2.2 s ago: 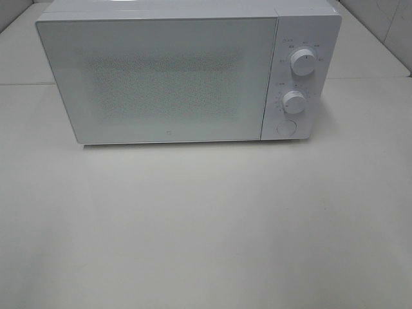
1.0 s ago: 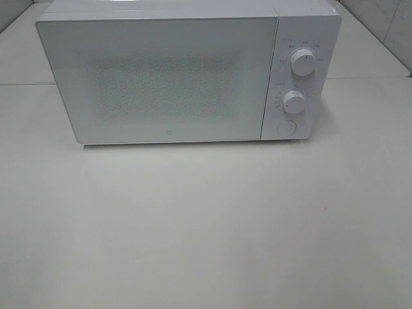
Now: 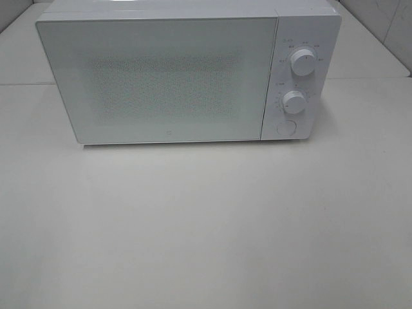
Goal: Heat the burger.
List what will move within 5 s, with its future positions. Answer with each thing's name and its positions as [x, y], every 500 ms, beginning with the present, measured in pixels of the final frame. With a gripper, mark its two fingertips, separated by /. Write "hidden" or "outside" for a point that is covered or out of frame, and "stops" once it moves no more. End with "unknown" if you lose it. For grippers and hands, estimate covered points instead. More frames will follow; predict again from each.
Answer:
black robot gripper: outside outside outside outside outside [378, 89]/[375, 99] [361, 110]/[357, 119] [337, 130]/[333, 137] [310, 140]/[308, 144] [293, 136]/[292, 140] [284, 131]/[284, 135]

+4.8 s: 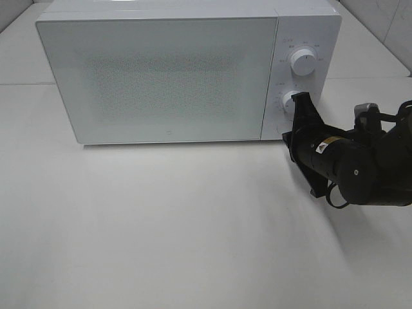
white microwave door: [162, 81] [162, 81] [162, 81] [162, 81] [162, 84] [158, 102] [124, 136] [108, 151] stops
black robot gripper: [284, 134]/[284, 138] [283, 127]/[283, 131] [282, 125]/[282, 129] [281, 125]/[281, 129] [280, 126]/[280, 130] [279, 126]/[279, 130] [279, 126]/[279, 130] [282, 124]/[282, 127] [290, 126]/[290, 129] [304, 135]/[304, 139] [326, 141]/[319, 153]

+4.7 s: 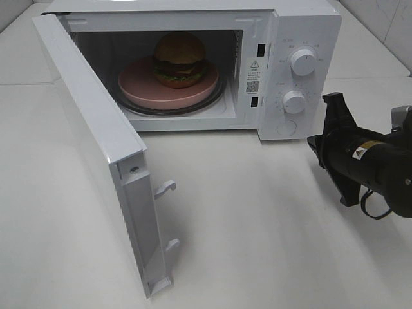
black robot gripper: [309, 138]/[309, 142] [335, 142]/[324, 159] [354, 144]/[335, 174] [359, 143]/[342, 181] [337, 136]/[325, 175] [271, 114]/[263, 151] [226, 91]/[222, 121] [203, 79]/[202, 107] [192, 79]/[191, 107] [184, 77]/[183, 105] [182, 79]/[181, 106]

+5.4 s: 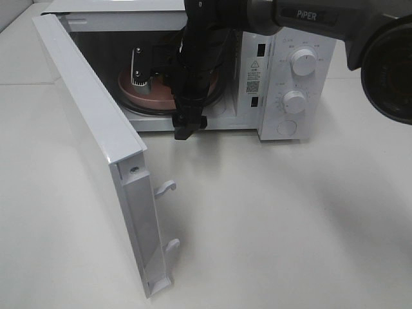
pink plate: [169, 82] [169, 82] [169, 82] [169, 82] [169, 82] [169, 82] [169, 82] [168, 84] [168, 86] [170, 89] [176, 96]
burger: [180, 60] [180, 60] [180, 60] [180, 60] [180, 60] [180, 60] [180, 60] [179, 61] [179, 62] [182, 65] [188, 71]
black robot gripper: [183, 79]/[182, 107] [182, 75]/[180, 102] [181, 71]/[179, 99] [179, 73]/[177, 100] [177, 81]/[176, 107] [176, 86]/[174, 112] [175, 88]/[174, 113] [175, 92]/[174, 111] [174, 97]/[174, 108] [177, 100]/[177, 108] [183, 106]/[183, 114]

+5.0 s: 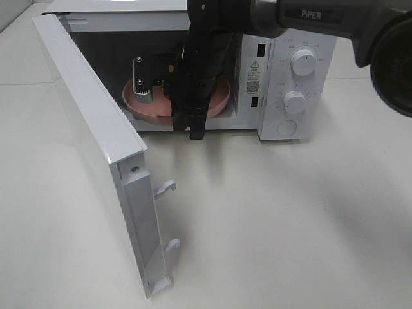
pink plate: [176, 96] [180, 108] [183, 110] [186, 105] [189, 100] [206, 88] [234, 99] [286, 116] [344, 135] [398, 131] hidden
burger: [188, 71] [192, 83] [194, 84] [199, 76] [203, 68] [222, 53] [250, 61] [306, 80] [369, 101] [411, 106] hidden
black robot gripper: [183, 106]/[183, 114] [194, 119]/[194, 127] [200, 122]/[200, 129] [208, 119]/[208, 127] [217, 116]/[217, 125] [244, 110]/[242, 119] [286, 127]/[284, 137] [337, 146]/[335, 156] [389, 164]/[387, 173] [411, 161]/[409, 171] outside

